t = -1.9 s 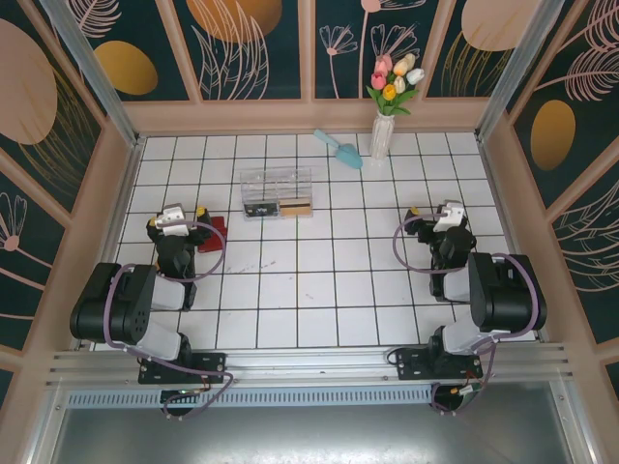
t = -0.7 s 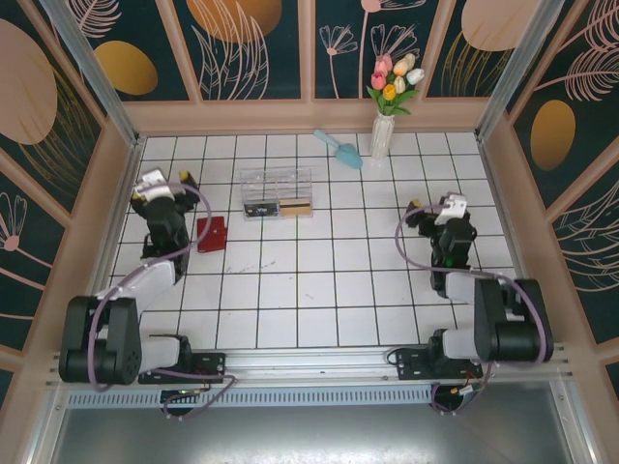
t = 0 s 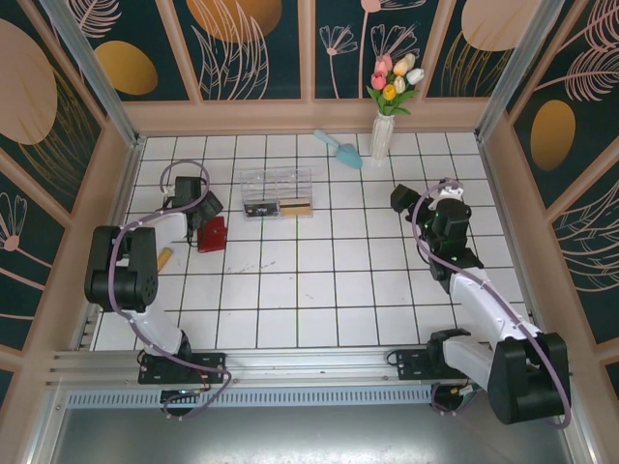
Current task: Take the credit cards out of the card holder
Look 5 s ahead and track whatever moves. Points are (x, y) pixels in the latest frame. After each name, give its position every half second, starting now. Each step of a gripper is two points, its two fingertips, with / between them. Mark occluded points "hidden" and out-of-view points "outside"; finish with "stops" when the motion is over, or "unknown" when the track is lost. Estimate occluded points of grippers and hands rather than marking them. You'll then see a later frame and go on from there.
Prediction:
red card holder: (211, 234) (212, 236) (235, 259) (244, 268) (264, 266) (281, 263) (288, 262) (294, 260) (308, 266) (318, 271) (328, 276)
robot's left gripper: (187, 221)/(210, 204) (193, 227)/(206, 217) (219, 248)/(230, 239) (220, 264)/(238, 250) (249, 269)/(262, 261) (288, 259)/(301, 251) (257, 269)/(273, 256) (268, 259)/(285, 249) (301, 245)/(317, 237) (301, 260)/(318, 253) (315, 272)/(332, 265)
robot's right gripper: (401, 187)/(429, 199) (399, 188)/(426, 200) (394, 190)/(421, 202) (369, 205)/(398, 212) (370, 207)/(400, 214) (360, 216)/(393, 221) (357, 220)/(391, 224) (357, 218)/(391, 222) (361, 218)/(396, 223) (354, 220)/(389, 223) (349, 224)/(378, 226)

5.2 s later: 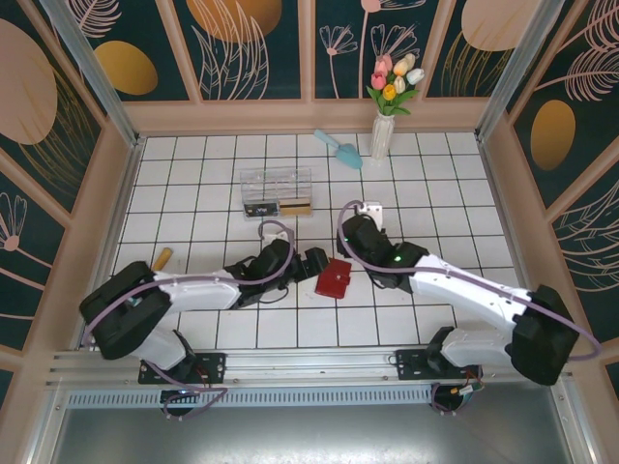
robot's left gripper: (300, 267)/(324, 257) (254, 255)/(281, 243) (250, 259)/(277, 246) (251, 260)/(279, 248) (252, 261)/(280, 249) (282, 258)/(297, 252) (321, 265)/(321, 265) (326, 276)/(327, 276) (326, 276)/(327, 275) (313, 258)/(320, 255) (289, 248)/(294, 247)
robot's right gripper: (346, 232)/(367, 232) (334, 268)/(347, 266) (330, 274)/(341, 273) (333, 279)/(345, 277) (340, 277)/(342, 277) (342, 276)/(342, 276) (340, 274)/(340, 274) (338, 274)/(338, 274) (355, 271)/(355, 271) (354, 265)/(354, 265) (336, 253)/(336, 253)

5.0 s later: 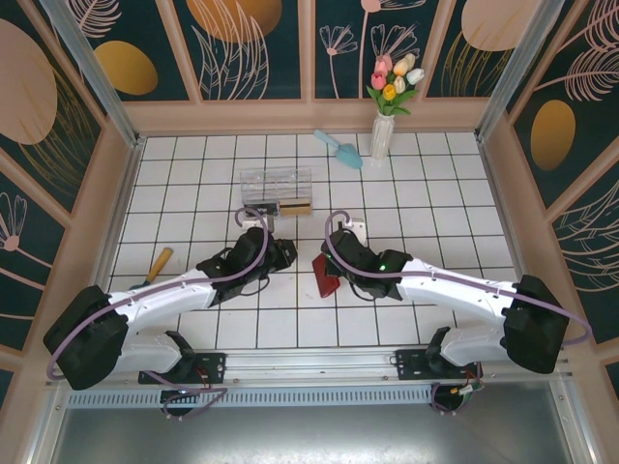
robot's left gripper: (289, 248)/(294, 247) (289, 251)/(292, 250) (293, 255)/(297, 254) (304, 265)/(311, 264) (305, 269)/(312, 267) (306, 267)/(314, 266) (313, 268)/(323, 267) (330, 267)/(339, 266) (310, 255)/(320, 255) (303, 264)/(313, 264) (297, 266)/(307, 266)
robot's right gripper: (336, 253)/(336, 253) (332, 253)/(332, 253) (372, 265)/(372, 265) (360, 264)/(379, 267) (357, 270)/(376, 271) (357, 270)/(376, 271) (356, 269)/(375, 271) (352, 263)/(372, 265) (355, 270)/(365, 272) (356, 274)/(359, 274) (345, 257)/(349, 257)

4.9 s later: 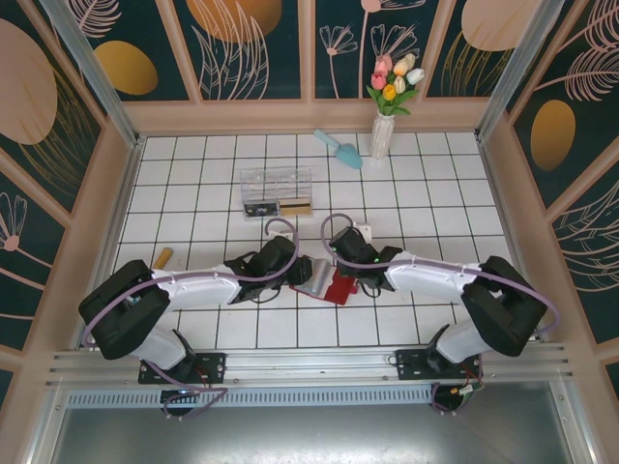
robot's left gripper: (299, 267)/(309, 266) (295, 264)/(305, 263) (301, 271)/(310, 270) (297, 270)/(306, 269) (299, 273)/(308, 272) (319, 274)/(327, 273) (333, 271)/(341, 270) (335, 270)/(342, 270) (332, 268)/(340, 267) (304, 259)/(308, 258) (300, 270)/(301, 270)
robot's right gripper: (349, 258)/(353, 258) (345, 283)/(349, 283) (349, 275)/(352, 275) (348, 274)/(352, 274) (348, 274)/(352, 275) (349, 274)/(352, 275) (357, 269)/(360, 270) (362, 262)/(366, 263) (361, 260)/(366, 261) (343, 258)/(348, 259) (321, 268)/(326, 269)

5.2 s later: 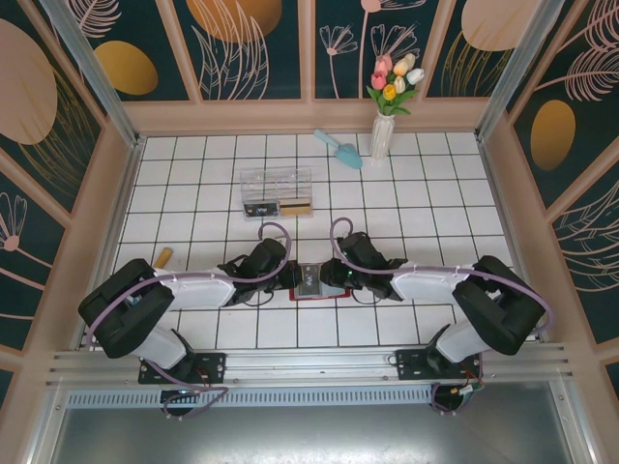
black credit card: (309, 280) (309, 280) (309, 279) (309, 280) (309, 280) (309, 279) (309, 278) (311, 278) (322, 277) (323, 278) (317, 278)

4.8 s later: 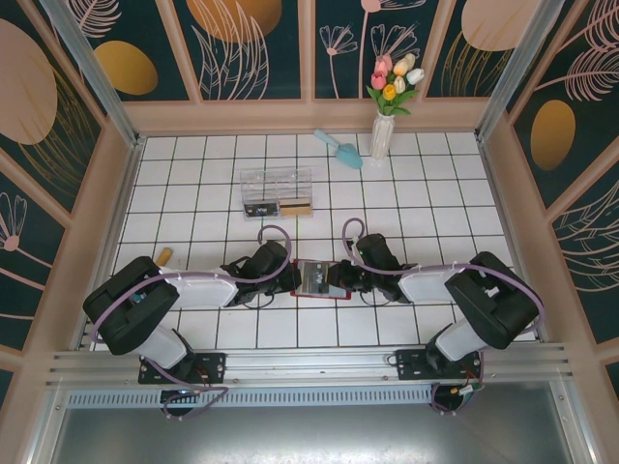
black credit card: (320, 278) (313, 277) (332, 268) (330, 254) (329, 240) (326, 239) (324, 239) (304, 221) hidden hidden hidden
robot's left gripper: (298, 278)/(299, 278) (298, 278)/(299, 278) (298, 277)/(299, 277) (296, 258)/(303, 257) (305, 240)/(309, 240) (312, 241)/(316, 241) (316, 240)/(317, 240) (301, 224)/(302, 225) (267, 220)/(268, 221) (264, 207)/(264, 208) (259, 209)/(259, 209)
robot's right gripper: (326, 277)/(329, 278) (323, 277)/(323, 277) (339, 267)/(339, 267) (350, 257)/(350, 257) (339, 240)/(339, 240) (335, 238)/(335, 238) (335, 237)/(335, 237) (339, 235)/(350, 234) (350, 235)/(370, 232) (354, 237)/(374, 232) (353, 238)/(375, 234)

